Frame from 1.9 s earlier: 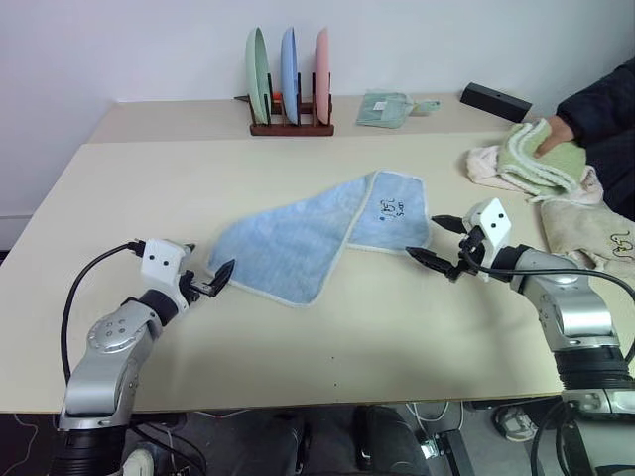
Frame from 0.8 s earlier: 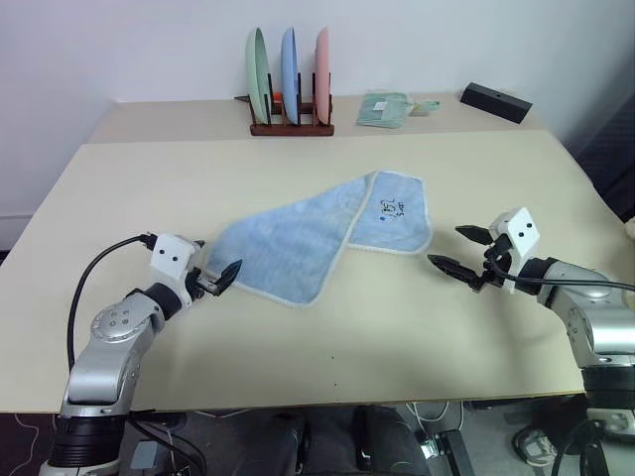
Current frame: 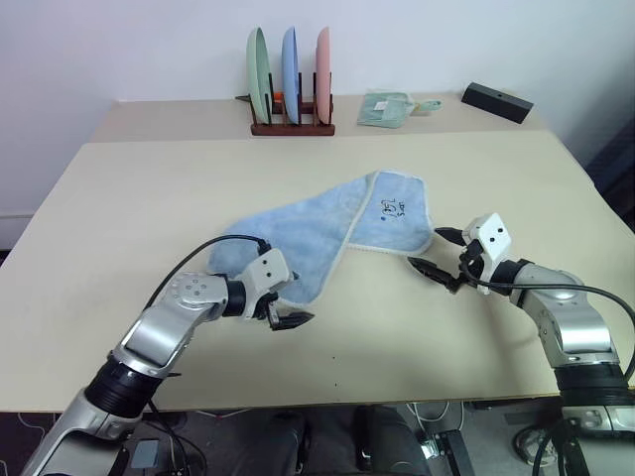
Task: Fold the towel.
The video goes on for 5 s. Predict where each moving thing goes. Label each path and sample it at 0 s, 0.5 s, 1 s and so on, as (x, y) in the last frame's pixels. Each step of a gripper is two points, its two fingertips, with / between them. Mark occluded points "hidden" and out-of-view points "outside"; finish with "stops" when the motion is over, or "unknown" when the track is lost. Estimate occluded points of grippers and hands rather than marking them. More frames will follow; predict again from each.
light blue towel: (317, 236) (317, 236) (310, 234) (304, 239) (298, 246) (292, 253) (293, 251) (294, 249) (296, 248) (309, 121) (303, 110)
left gripper: (298, 276)/(315, 315) (310, 285)/(314, 291) (260, 293)/(265, 298) (242, 296)/(247, 301) (232, 297)/(236, 302) (221, 298)/(225, 303) (223, 299)/(227, 303) (225, 299)/(229, 303) (223, 300)/(227, 304) (167, 131)/(171, 136) (160, 136)/(164, 140)
right gripper: (435, 230)/(408, 258) (436, 229)/(408, 258) (430, 208)/(402, 239) (426, 202)/(405, 236) (422, 199)/(409, 236) (418, 197)/(414, 237) (415, 198)/(412, 226) (410, 199)/(410, 214) (411, 199)/(413, 203) (447, 93)/(449, 99) (454, 104)/(455, 109)

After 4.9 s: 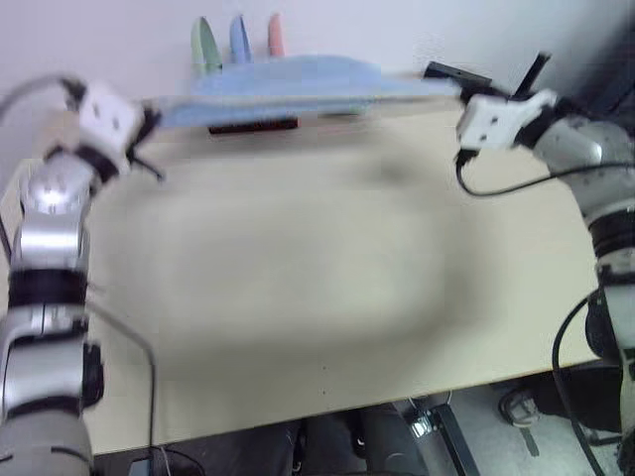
light blue towel: (303, 89) (306, 195) (304, 253) (296, 247) (297, 251) (300, 256) (292, 253) (292, 249) (294, 247) (300, 247) (358, 245)
left gripper: (157, 113)/(161, 117) (174, 226)/(178, 230) (181, 276)/(186, 279) (180, 245)/(185, 248) (184, 258)/(189, 261) (180, 280)/(185, 284) (160, 247)/(177, 254) (157, 232)/(193, 251) (245, 234)/(273, 265) (294, 244)/(319, 279) (286, 242)/(312, 271)
right gripper: (453, 84)/(454, 89) (455, 183)/(456, 188) (436, 221)/(438, 226) (407, 194)/(409, 198) (417, 209)/(419, 214) (427, 222)/(429, 227) (421, 192)/(417, 211) (434, 205)/(436, 228) (403, 243)/(422, 249) (412, 231)/(418, 242) (473, 219)/(475, 224)

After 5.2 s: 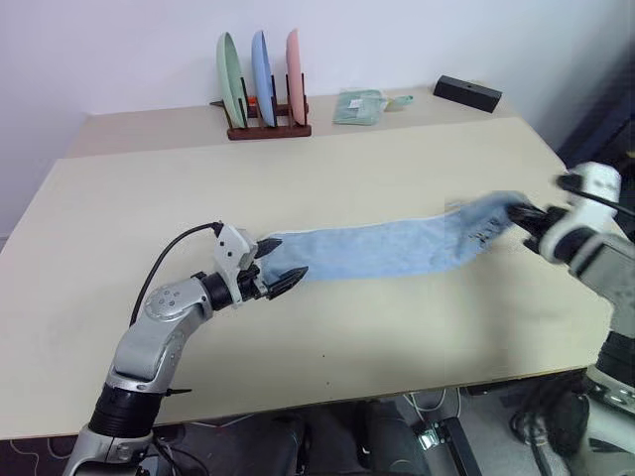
light blue towel: (394, 244) (365, 251) (365, 251) (365, 252) (365, 254) (365, 255) (363, 253) (319, 251) (303, 253) (301, 252) (301, 248)
left gripper: (282, 241)/(309, 267) (277, 246)/(303, 272) (273, 254)/(301, 277) (275, 269)/(300, 284) (288, 283)/(304, 284) (295, 273)/(299, 265) (289, 256)/(292, 251) (243, 251)/(245, 246) (238, 260)/(241, 255) (240, 254)/(243, 249) (244, 217)/(247, 213)
right gripper: (507, 206)/(509, 211) (394, 250)/(393, 256) (396, 243)/(389, 258) (408, 220)/(394, 244) (408, 198)/(385, 225) (400, 190)/(376, 218) (392, 201)/(368, 230) (392, 204)/(367, 235) (386, 206)/(362, 236) (384, 208)/(361, 238) (384, 210)/(360, 241)

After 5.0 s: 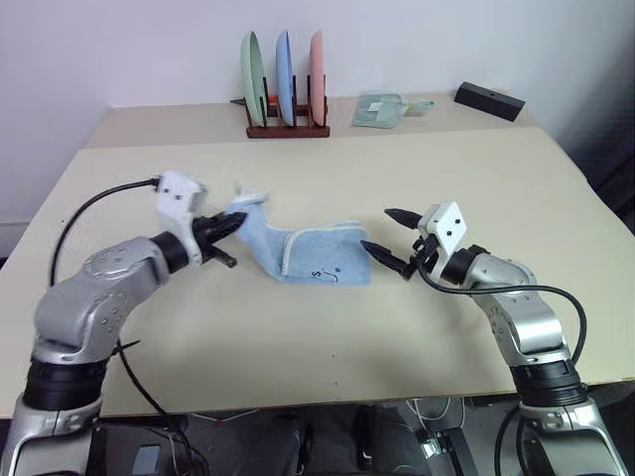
light blue towel: (301, 248) (329, 251) (331, 251) (331, 251) (331, 251) (331, 257) (331, 255) (335, 251) (350, 235) (459, 222) (539, 245)
left gripper: (244, 217)/(247, 213) (354, 253)/(357, 256) (355, 244)/(373, 274) (326, 234)/(342, 252) (308, 229)/(311, 232) (303, 251)/(306, 254) (277, 242)/(280, 245) (266, 238)/(269, 241) (281, 244)/(284, 247) (307, 243)/(310, 246) (329, 239)/(332, 242)
right gripper: (384, 210)/(360, 241) (398, 211)/(373, 240) (400, 206)/(374, 236) (403, 206)/(382, 230) (332, 219)/(331, 223) (347, 253)/(346, 256) (352, 252)/(354, 257) (354, 251)/(359, 257) (370, 233)/(374, 238) (478, 229)/(480, 234) (574, 251)/(575, 263)

